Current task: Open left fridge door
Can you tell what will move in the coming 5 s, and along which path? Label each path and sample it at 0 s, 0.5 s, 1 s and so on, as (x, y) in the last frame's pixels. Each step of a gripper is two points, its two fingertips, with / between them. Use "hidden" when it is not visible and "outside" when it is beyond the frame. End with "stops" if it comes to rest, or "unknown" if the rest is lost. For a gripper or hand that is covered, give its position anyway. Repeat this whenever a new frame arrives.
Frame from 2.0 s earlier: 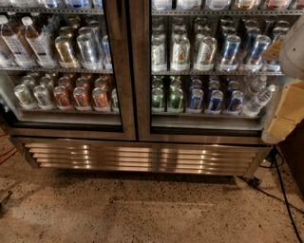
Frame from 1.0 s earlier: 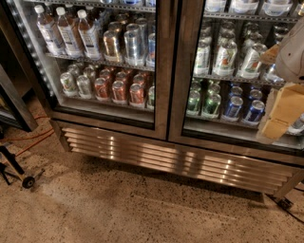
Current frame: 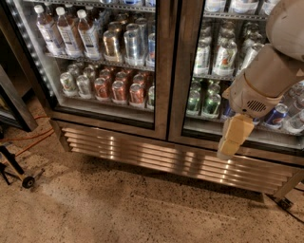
robot gripper: (223, 95)/(223, 157) (218, 95)/(228, 156) (213, 96)/(232, 155) (211, 97)/(236, 155) (214, 97)/(236, 157) (216, 98)/(233, 159) (219, 100)/(229, 160) (225, 91)/(234, 160) (231, 82)/(239, 159) (231, 78)/(243, 159) (222, 83)/(242, 161)

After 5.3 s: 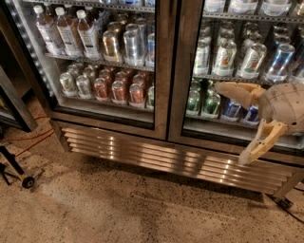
steel-framed glass fridge door: (98, 61) (98, 61) (98, 61) (98, 61) (98, 61) (98, 61) (98, 61) (98, 61) (133, 63) (114, 67) (165, 70)
robot gripper: (216, 87)/(242, 162) (219, 87)/(241, 160) (220, 88)/(237, 159) (221, 83)/(237, 151) (229, 62)/(242, 131) (231, 47)/(243, 123) (229, 34)/(231, 98) (224, 43)/(226, 104) (222, 46)/(224, 105) stops

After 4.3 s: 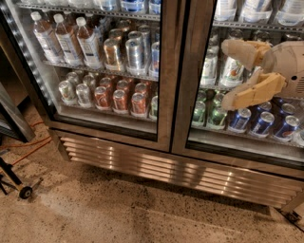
steel-framed glass fridge door: (96, 66) (148, 69) (138, 70) (111, 71) stops
robot gripper: (222, 47)/(224, 105) (223, 47)/(224, 105) (222, 47)/(224, 105) (216, 45)/(216, 103) (198, 41)/(195, 98) (199, 41)/(196, 93) (195, 35)/(190, 82) (193, 30)/(185, 73) (199, 33)/(188, 74) (203, 34)/(188, 75) (205, 34)/(187, 75)

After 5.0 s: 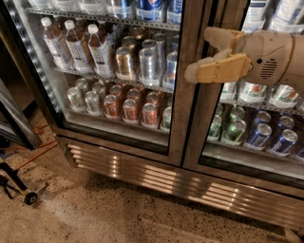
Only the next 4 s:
steel-framed glass fridge door: (111, 71) (111, 71) (142, 71) (142, 71) (142, 71) (142, 71) (142, 71) (131, 72) (119, 73)
robot gripper: (205, 34)/(187, 75) (202, 28)/(179, 65) (223, 27)/(179, 59) (217, 28)/(175, 55) (209, 30)/(177, 50) (200, 32)/(181, 44) (191, 35)/(184, 38) (185, 34)/(181, 38) (180, 35)/(178, 38)

